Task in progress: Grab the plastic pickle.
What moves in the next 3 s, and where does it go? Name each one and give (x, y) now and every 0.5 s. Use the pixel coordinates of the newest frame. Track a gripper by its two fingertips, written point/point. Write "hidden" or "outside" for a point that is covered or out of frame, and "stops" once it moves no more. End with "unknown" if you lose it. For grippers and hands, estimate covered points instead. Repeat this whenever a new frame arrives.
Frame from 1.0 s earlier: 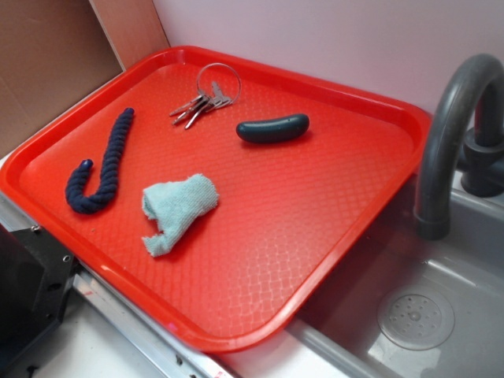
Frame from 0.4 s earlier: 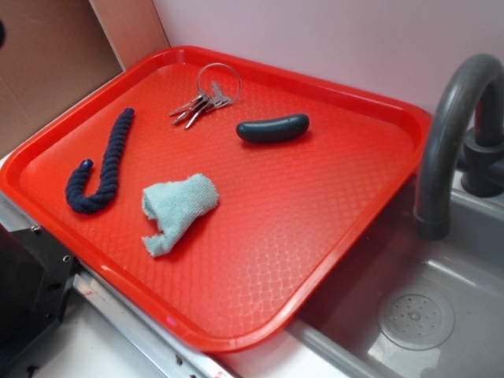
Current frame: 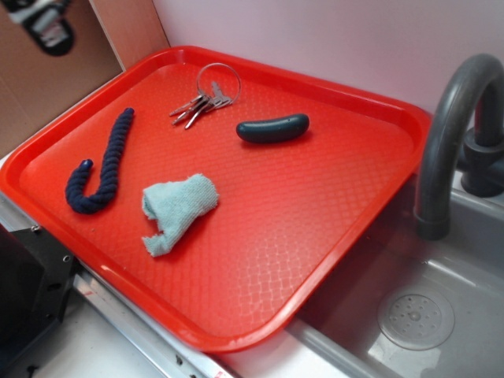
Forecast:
robot's right gripper: (50, 3)/(70, 26) (170, 17)/(184, 53) (230, 48)/(240, 86) (259, 84)/(267, 121) (273, 112)/(280, 150) (280, 119)/(285, 147) (268, 120)/(275, 143)

